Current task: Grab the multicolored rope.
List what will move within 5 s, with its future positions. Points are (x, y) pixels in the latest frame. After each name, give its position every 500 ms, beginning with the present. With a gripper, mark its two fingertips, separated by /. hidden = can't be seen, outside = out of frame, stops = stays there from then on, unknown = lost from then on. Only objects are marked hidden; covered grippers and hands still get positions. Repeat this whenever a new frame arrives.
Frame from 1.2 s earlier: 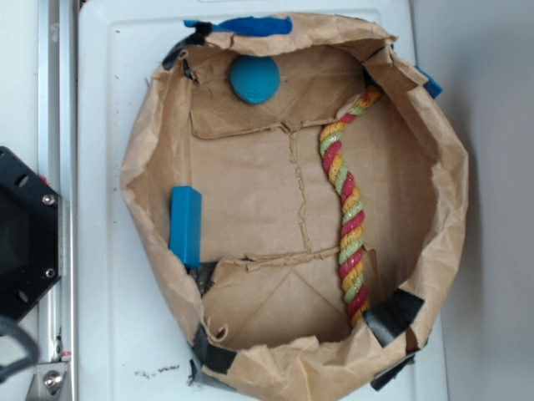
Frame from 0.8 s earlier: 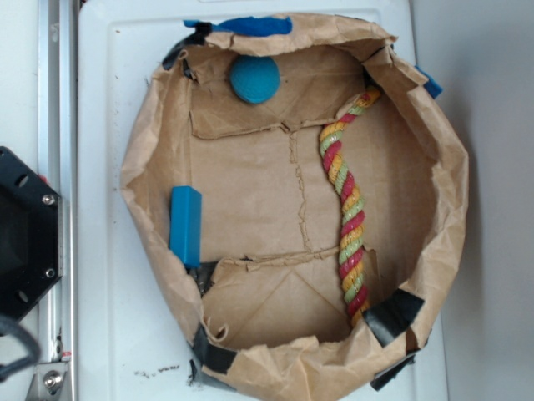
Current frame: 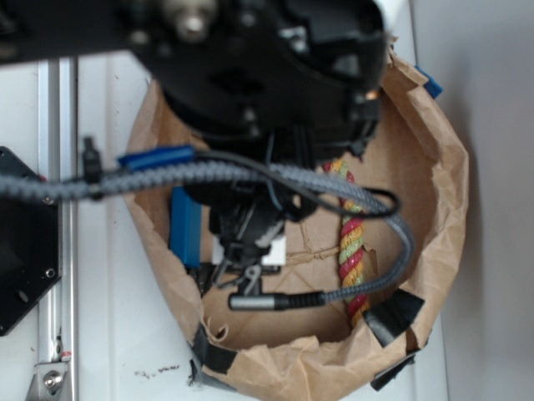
robot's right gripper: (273, 146)/(264, 266) (276, 147)/(264, 267) (351, 155)/(279, 243) (360, 170)/(279, 226) (356, 174)/(282, 232) (354, 162)/(292, 214) (351, 194)/(285, 237) (369, 218)/(299, 253) (385, 226)/(318, 259) (391, 231)/(328, 261) (368, 237)/(332, 255)

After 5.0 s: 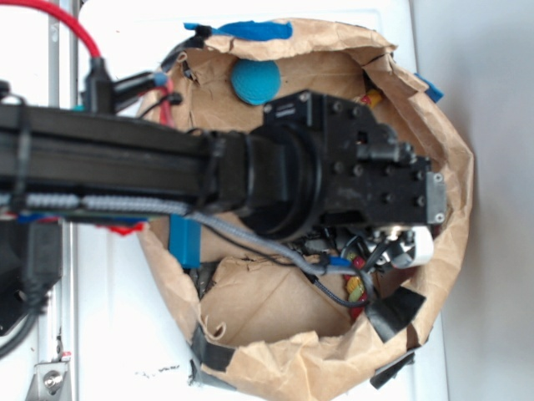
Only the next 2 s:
multicolored twisted rope: (350, 205) (355, 204) (359, 190) (357, 172) (355, 154)
robot's right gripper: (368, 237)/(332, 255) (364, 238)/(335, 253) (367, 215)/(339, 234) (324, 176)/(303, 209) (287, 186)/(272, 224)

